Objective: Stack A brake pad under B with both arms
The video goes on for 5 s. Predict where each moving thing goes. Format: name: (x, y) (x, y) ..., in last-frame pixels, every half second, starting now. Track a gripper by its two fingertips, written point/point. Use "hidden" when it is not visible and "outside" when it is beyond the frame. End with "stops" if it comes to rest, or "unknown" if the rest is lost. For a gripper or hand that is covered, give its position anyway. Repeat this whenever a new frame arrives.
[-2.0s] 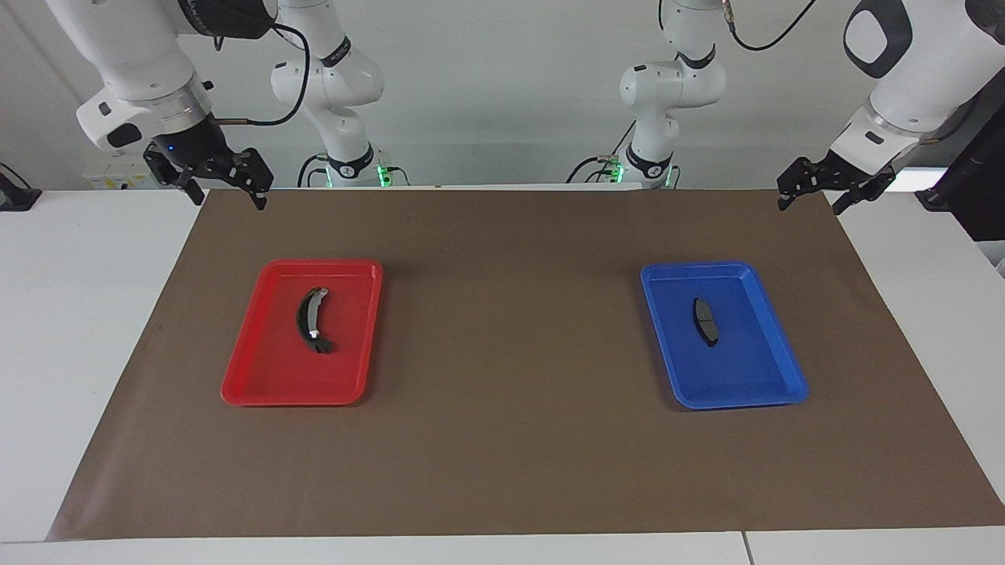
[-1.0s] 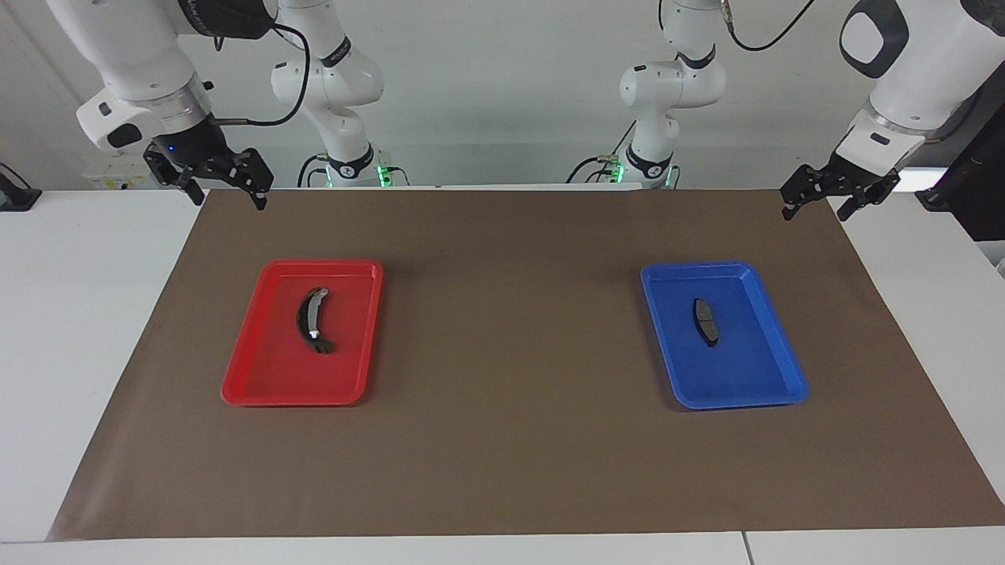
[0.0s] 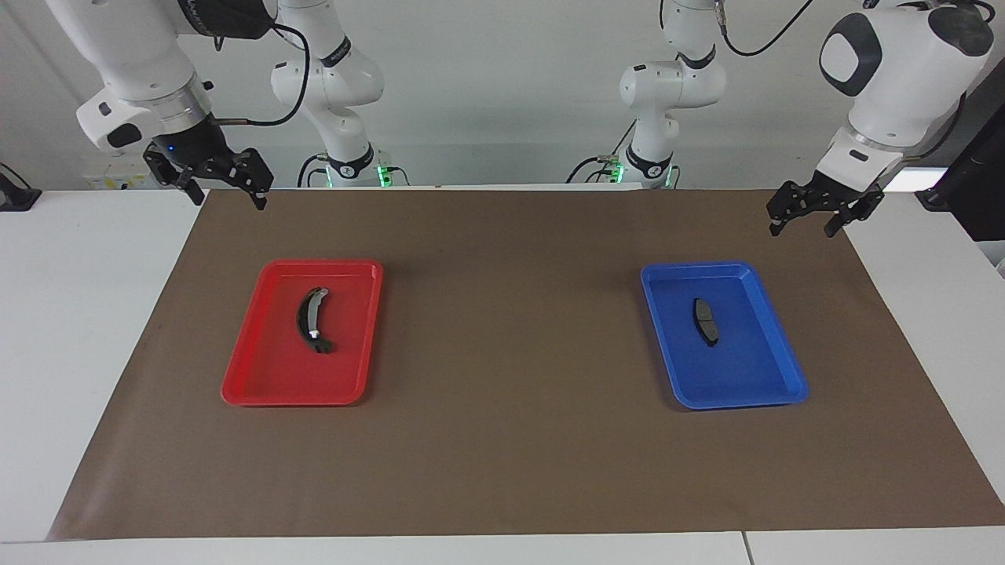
small dark brake pad: (707, 322) (707, 322) (707, 322) (707, 322) (707, 322) (711, 323) (721, 323) (728, 312) (639, 304) (541, 305) (518, 322)
robot's left gripper: (782, 229)/(834, 229) (744, 272)/(792, 274) (701, 309)/(743, 310) (695, 313)/(733, 314) (695, 319)/(725, 319) (702, 320)/(719, 320) (709, 320)/(726, 320) (720, 306)/(738, 306) (612, 292)/(630, 292) (525, 304)/(542, 303) (507, 318)/(524, 317)
robot's right gripper: (201, 200)/(259, 205) (201, 201)/(259, 205) (224, 241)/(278, 244) (265, 299)/(313, 294) (278, 312)/(321, 307) (283, 318)/(325, 314) (289, 321)/(321, 316) (296, 321)/(316, 318) (291, 318)/(310, 319) stops

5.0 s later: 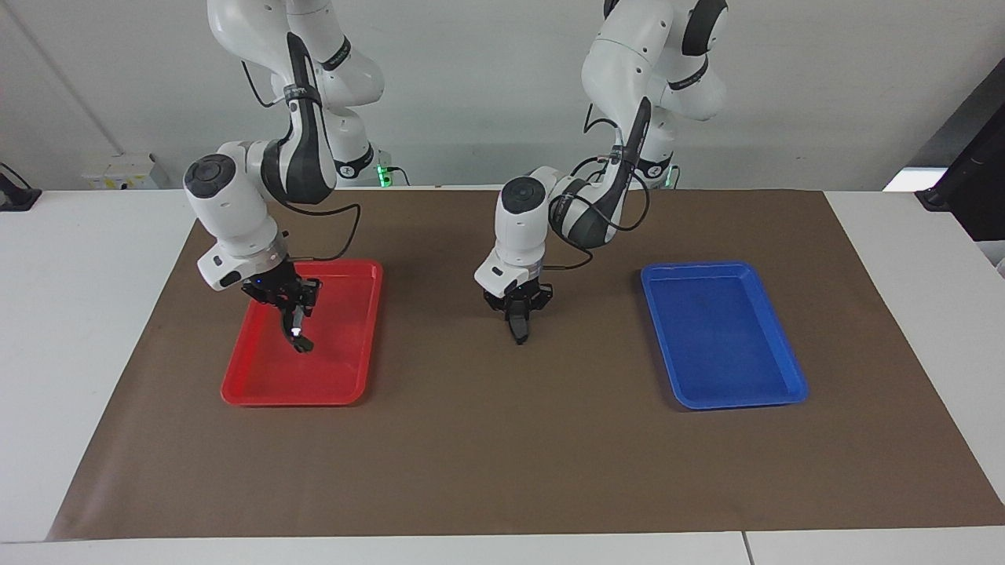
curved brake shoe with grey rib: (297, 319) (318, 315) (384, 305) (460, 302) (510, 306) (516, 312) (518, 314) stops
robot's left gripper: (507, 318)/(524, 317) (533, 312)/(567, 311) (635, 285)/(681, 285) (740, 268)/(789, 269) (758, 244)/(810, 245) (775, 229)/(827, 229) stops
robot's right gripper: (287, 313)/(307, 314) (303, 309)/(324, 309) (366, 299)/(386, 300) (444, 293)/(464, 295) (499, 301)/(518, 304) (503, 308)/(522, 310) stops

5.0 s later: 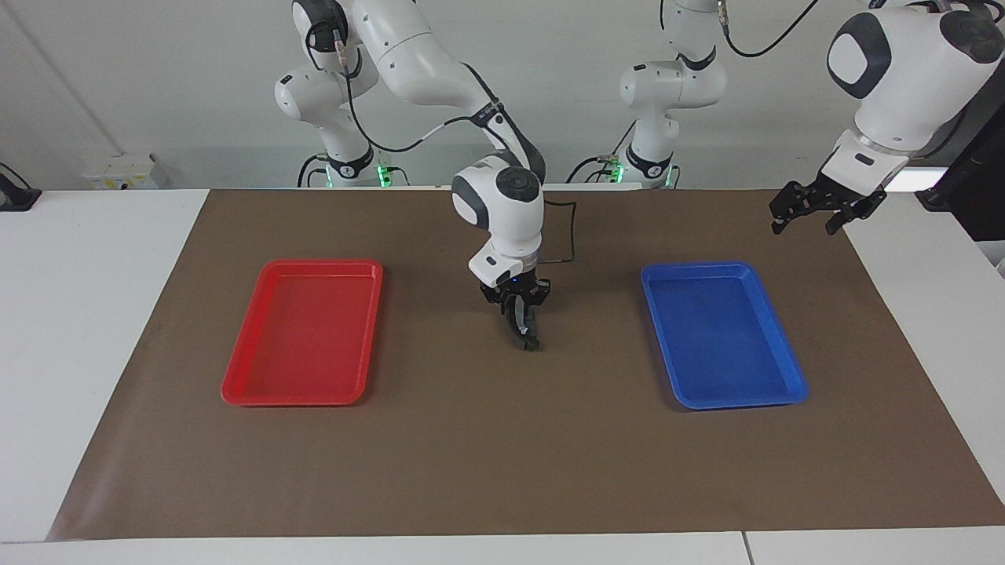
robot's right gripper: (504, 313)/(525, 314) (491, 307)/(532, 310) (383, 295)/(430, 304) (269, 262)/(320, 270) (215, 215)/(268, 223) (210, 207)/(265, 215) (205, 207)/(260, 215) (211, 195)/(268, 199) (217, 198)/(273, 202) stops

